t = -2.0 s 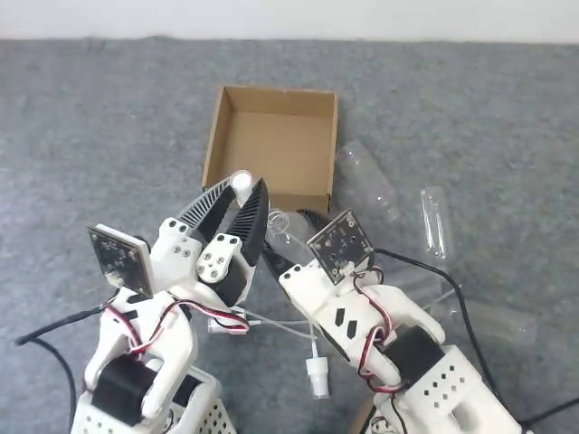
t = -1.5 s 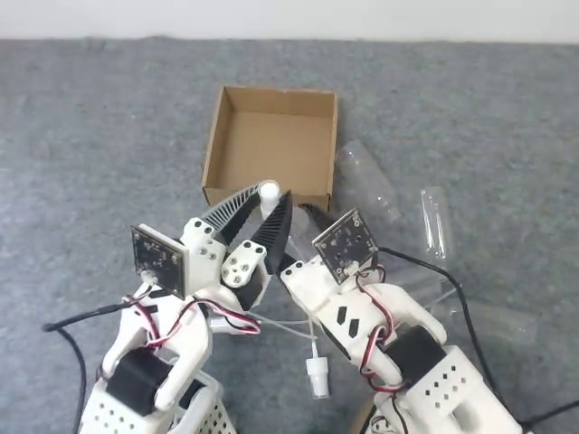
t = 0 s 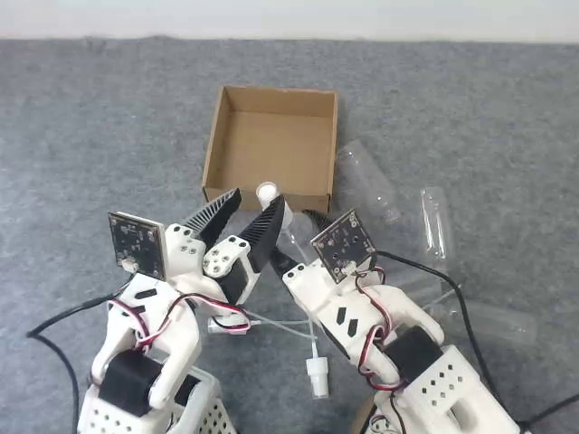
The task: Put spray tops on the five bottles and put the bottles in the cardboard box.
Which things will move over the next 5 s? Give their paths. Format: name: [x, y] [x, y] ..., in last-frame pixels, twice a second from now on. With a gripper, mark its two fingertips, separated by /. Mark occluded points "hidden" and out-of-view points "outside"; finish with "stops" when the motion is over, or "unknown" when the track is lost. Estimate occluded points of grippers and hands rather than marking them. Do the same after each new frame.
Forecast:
white spray top: [275, 207] [274, 205] [272, 203] [273, 204] [274, 205] [274, 205] [284, 207] [287, 208] [311, 192] [338, 175] [350, 168]
clear plastic bottle: [299, 245] [299, 244] [299, 242] [299, 243] [299, 244] [299, 244] [307, 243] [311, 242] [325, 231] [339, 218] [340, 211]
left gripper: [239, 188]/[281, 194] [244, 190]/[283, 197] [249, 192]/[284, 200] [215, 186]/[265, 189] [182, 180]/[245, 178] [181, 168]/[246, 166] [198, 168]/[262, 172] [203, 173]/[267, 178] [202, 189]/[267, 194] [210, 205]/[279, 216] [237, 218]/[307, 244]
right gripper: [263, 235]/[302, 211] [263, 232]/[300, 207] [262, 230]/[299, 203] [263, 230]/[299, 205] [264, 231]/[299, 207] [264, 231]/[299, 207] [268, 228]/[303, 203] [269, 226]/[305, 200] [286, 213]/[328, 190] [306, 194]/[352, 180] [312, 183]/[360, 178]

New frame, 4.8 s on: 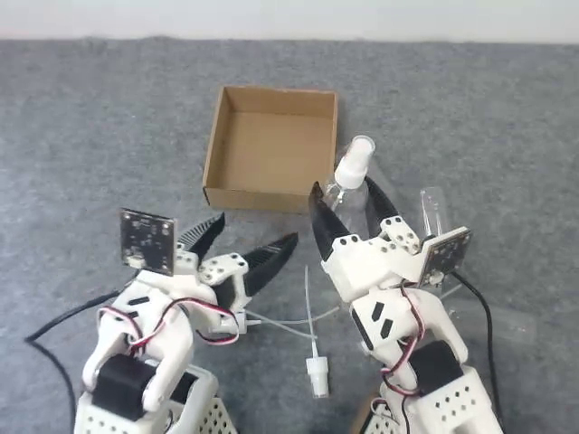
white spray top: [353, 167] [346, 170] [350, 193] [353, 213] [352, 218] [350, 220] [351, 214] [338, 182] [302, 141] [276, 114] [250, 88]
clear plastic bottle: [345, 212] [334, 209] [321, 207] [315, 204] [315, 206] [315, 209] [317, 201] [310, 173] [289, 146] [270, 131] [251, 117]
left gripper: [223, 212]/[298, 233] [257, 227]/[321, 261] [243, 213]/[309, 239] [237, 206]/[299, 225] [195, 212]/[257, 216] [144, 220]/[205, 208] [120, 220]/[179, 201] stops
right gripper: [316, 182]/[364, 175] [307, 185]/[356, 182] [304, 189]/[353, 183] [303, 191]/[342, 180] [302, 193]/[338, 182] [302, 197]/[336, 185] [301, 189]/[337, 176] [290, 163]/[329, 148] [265, 135]/[303, 124] [247, 118]/[283, 110] [230, 101]/[264, 97]

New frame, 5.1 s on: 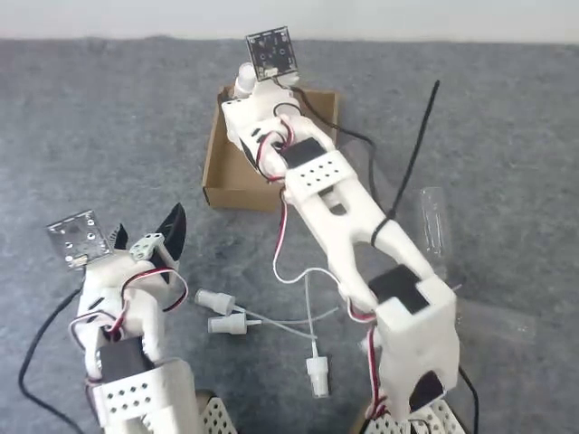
white spray top: [244, 83] [238, 81] [236, 81] [234, 75] [235, 67] stops
right gripper: [226, 98]/[260, 94] [218, 91]/[255, 92] [216, 91]/[254, 93] [215, 96]/[254, 97] [216, 100]/[257, 101] [213, 98]/[258, 100] [212, 110]/[257, 107] [225, 136]/[263, 127] [232, 151]/[268, 139] [239, 146]/[277, 133] [248, 138]/[287, 124]

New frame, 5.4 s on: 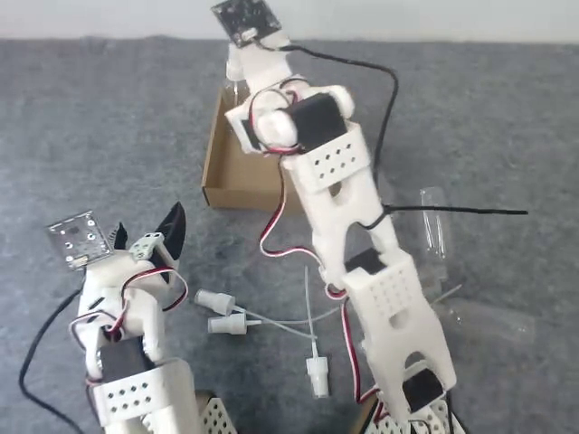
clear plastic bottle: [367, 181] [367, 181] [367, 181] [367, 181] [369, 182] [371, 183] [371, 187] [368, 199] [358, 207] stops
right gripper: [254, 132]/[295, 118] [287, 150]/[324, 135] [321, 168]/[354, 152] [354, 185]/[384, 169] [356, 191]/[385, 174] [358, 196]/[386, 178] [358, 202]/[387, 185] [349, 208]/[385, 202] [345, 204]/[376, 216] [348, 201]/[372, 227] [348, 199]/[368, 228]

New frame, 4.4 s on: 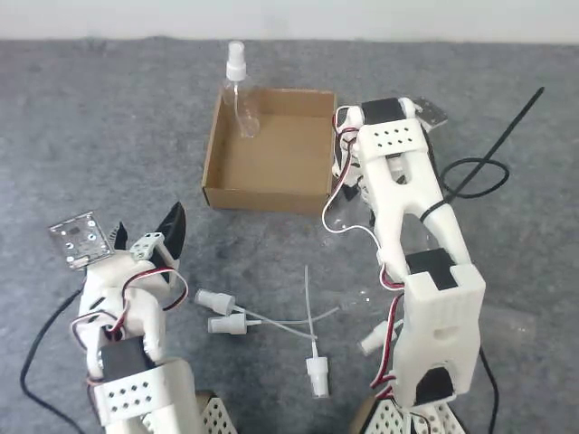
clear plastic bottle: [356, 203] [355, 204] [354, 205] [353, 205] [350, 215] [350, 215] [347, 221] [346, 227] [345, 227] stops
right gripper: [348, 201]/[373, 227] [348, 200]/[369, 228] [347, 199]/[366, 229] [346, 201]/[365, 231] [344, 209]/[363, 231] [345, 204]/[364, 230] [353, 203]/[372, 231] [355, 208]/[372, 240] [357, 208]/[372, 238] [358, 210]/[370, 240] [354, 214]/[363, 248]

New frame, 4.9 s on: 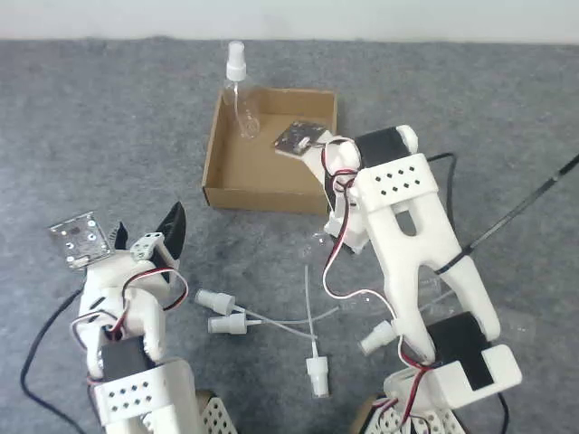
right gripper: [356, 213]/[365, 247] [349, 217]/[356, 254] [339, 220]/[345, 258] [330, 222]/[338, 261] [325, 222]/[329, 261] [321, 222]/[320, 260] [317, 222]/[311, 260] [313, 225]/[317, 264] [315, 226]/[325, 266] stops

